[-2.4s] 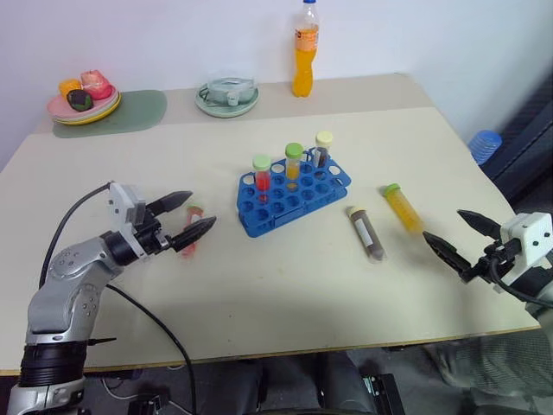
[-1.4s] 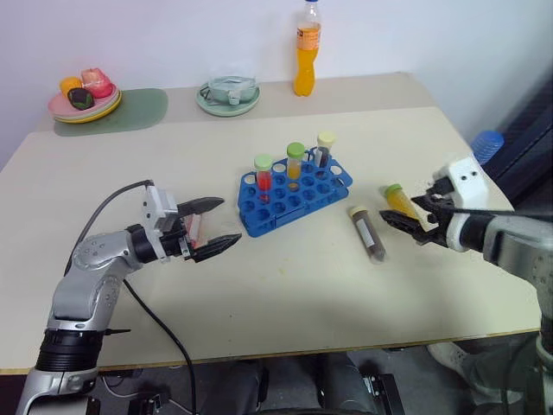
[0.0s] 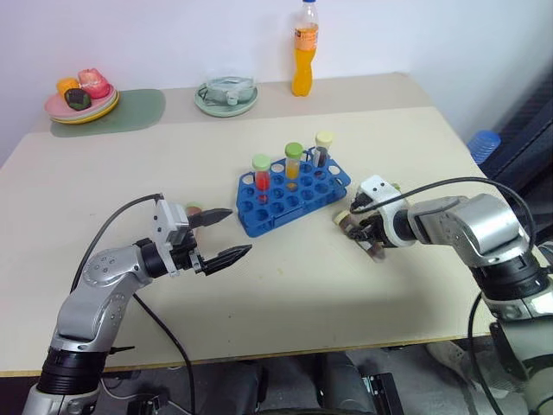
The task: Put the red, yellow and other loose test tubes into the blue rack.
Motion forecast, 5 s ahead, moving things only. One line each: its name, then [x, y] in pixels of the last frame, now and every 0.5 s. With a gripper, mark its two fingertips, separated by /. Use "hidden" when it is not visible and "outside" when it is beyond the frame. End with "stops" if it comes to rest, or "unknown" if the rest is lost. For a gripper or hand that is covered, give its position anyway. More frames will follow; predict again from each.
dark test tube with cream cap: [359, 236] [347, 199] [335, 158] [331, 159] [328, 169] [332, 172] [340, 173] [340, 173] [341, 172] [340, 173] [336, 172]
yellow test tube with green cap: [404, 209] hidden [398, 207] [396, 206] [394, 206] [398, 207] [405, 208] [407, 206] [407, 200] [332, 177] [309, 169]
red test tube with pale green cap: [191, 230] [187, 232] [184, 234] [182, 235] [180, 236] [182, 235] hidden hidden [192, 229] [191, 230] hidden
left gripper: [232, 211]/[252, 246] [231, 202]/[251, 236] [231, 192]/[251, 227] [227, 194]/[248, 227] [225, 195]/[247, 227] [237, 199]/[255, 234] [259, 217]/[268, 260] [259, 222]/[269, 265] [256, 221]/[267, 262] [249, 204]/[264, 242] [238, 196]/[257, 232]
right gripper: [348, 234]/[359, 225] [335, 195]/[350, 188] [326, 152]/[344, 147] [321, 153]/[339, 149] [312, 165]/[341, 153] [339, 185]/[370, 162] [385, 195]/[414, 180] [394, 200]/[409, 192] [391, 195]/[404, 184] [320, 173]/[336, 158] [299, 164]/[317, 153]

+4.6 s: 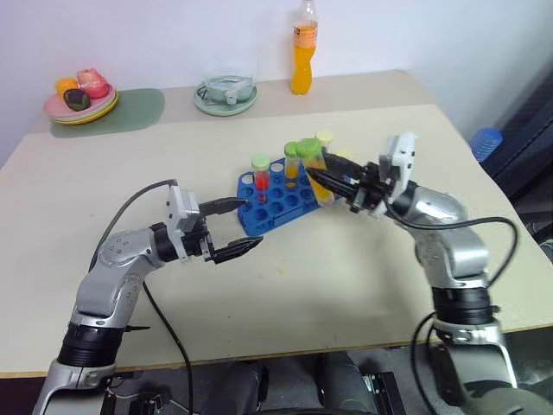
dark test tube with cream cap: [340, 173] [335, 172] [332, 172] [329, 172] [328, 171] [334, 172] [340, 173] stops
yellow test tube with green cap: [317, 172] [307, 168] [300, 171] [298, 179] [298, 185] [304, 185] [309, 185] [310, 185] [310, 185] stops
red test tube with pale green cap: [191, 230] hidden hidden hidden [182, 235] [187, 230] [191, 228] [190, 228] [191, 224] [219, 210] [259, 189]
left gripper: [248, 201]/[264, 238] [236, 195]/[255, 230] [230, 193]/[250, 228] [226, 191]/[249, 224] [214, 184]/[242, 209] [185, 177]/[218, 185] [179, 195]/[205, 198] [178, 210]/[200, 212] [186, 217]/[199, 218] [215, 198]/[233, 205] [255, 175]/[275, 185]
right gripper: [306, 169]/[322, 152] [298, 162]/[315, 153] [292, 165]/[309, 158] [286, 176]/[308, 165] [286, 198]/[313, 173] [317, 242]/[332, 207] [314, 241]/[321, 197] [317, 244]/[322, 200] [318, 244]/[323, 200] [314, 242]/[320, 199] [328, 245]/[338, 204]

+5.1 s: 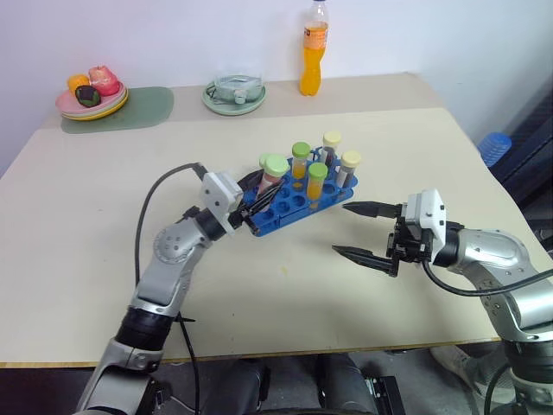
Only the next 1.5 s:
red test tube with pale green cap: [268, 184] [284, 186] [288, 193] [283, 199]
left gripper: [264, 170]/[284, 181] [278, 175]/[297, 183] [282, 182]/[301, 191] [278, 170]/[308, 201]
right gripper: [332, 246]/[342, 206] [339, 243]/[351, 203] [337, 240]/[351, 201] [336, 235]/[352, 197]

